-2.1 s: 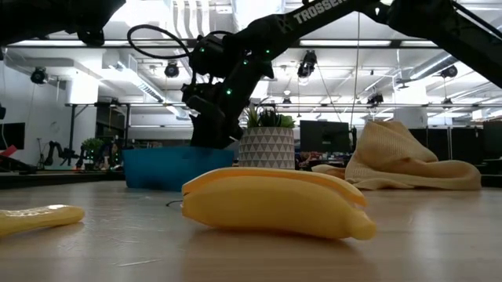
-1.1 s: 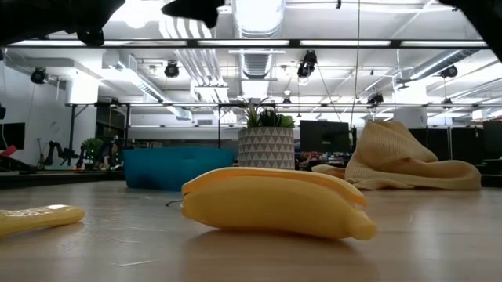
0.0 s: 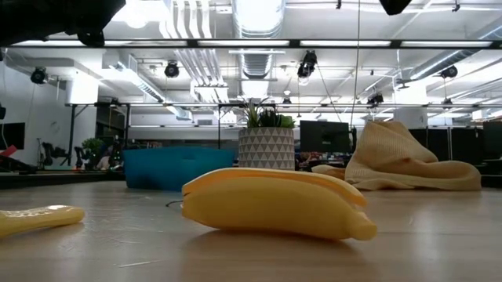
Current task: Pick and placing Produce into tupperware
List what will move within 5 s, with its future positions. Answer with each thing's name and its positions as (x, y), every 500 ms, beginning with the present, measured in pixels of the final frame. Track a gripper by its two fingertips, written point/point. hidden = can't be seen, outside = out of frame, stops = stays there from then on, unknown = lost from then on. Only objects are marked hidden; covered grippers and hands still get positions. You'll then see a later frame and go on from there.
robot's right gripper: outside outside outside/(372, 27) outside/(465, 74) outside outside outside outside outside outside (480, 156)/(444, 152)

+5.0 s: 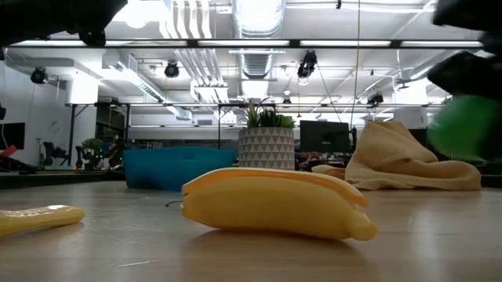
green toy fruit: (466, 128) (326, 86) (249, 53) (214, 81) (181, 114) (175, 124) (169, 134) (166, 140) hidden hidden hidden
robot's right gripper: (480, 156)/(444, 152) (316, 101)/(314, 101) (233, 57)/(237, 65) (200, 82)/(207, 87) (166, 120)/(174, 123) (158, 145)/(166, 147) (157, 146)/(165, 148) (155, 143)/(164, 146) (148, 116)/(157, 122) (170, 25)/(171, 40) outside

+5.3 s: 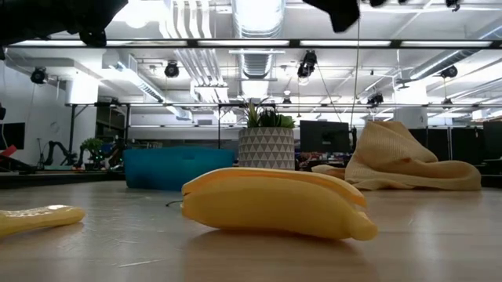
red cherry with stem: (199, 204) (199, 204) (199, 204) (199, 204) (199, 204) (199, 204) (199, 204) (198, 203) (177, 172) (158, 134) (169, 115)
robot's right gripper: outside (330, 13)/(310, 43) (264, 60)/(252, 82) (211, 154)/(208, 160) (200, 192)/(197, 192) (194, 201)/(193, 199) (195, 202)/(194, 200) (196, 202)/(195, 201) (188, 193)/(188, 192) (160, 135)/(161, 135) (168, 114)/(169, 114)

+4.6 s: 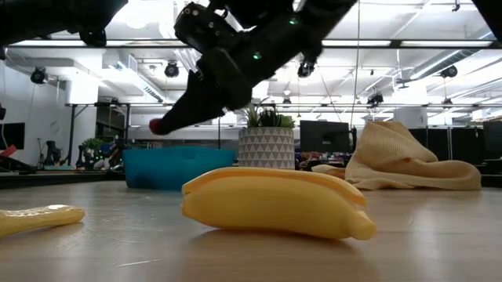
red cherry with stem: (157, 126) (173, 112) (193, 128) (207, 141) (216, 147) (216, 147) hidden hidden hidden hidden hidden
robot's right gripper: (159, 129)/(159, 128) (171, 113)/(172, 113) (192, 129)/(193, 129) (207, 143)/(208, 143) (216, 148)/(217, 148) (218, 149)/(219, 149) (213, 148)/(216, 149) (156, 21)/(149, 45) outside outside outside

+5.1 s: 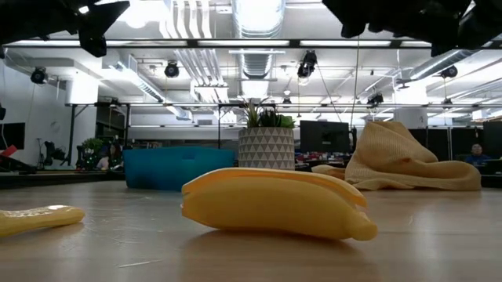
robot's left gripper: (127, 7)/outside (133, 19)/(127, 8) (135, 5)/outside outside outside outside outside outside outside outside outside
robot's right gripper: outside/(320, 1) (362, 19)/(347, 33) (357, 10)/(343, 25) (350, 18)/(337, 32) (348, 15)/(335, 31) (342, 21)/(333, 34) (341, 23)/(332, 35) (341, 22)/(332, 35) (341, 18)/(332, 31) stops

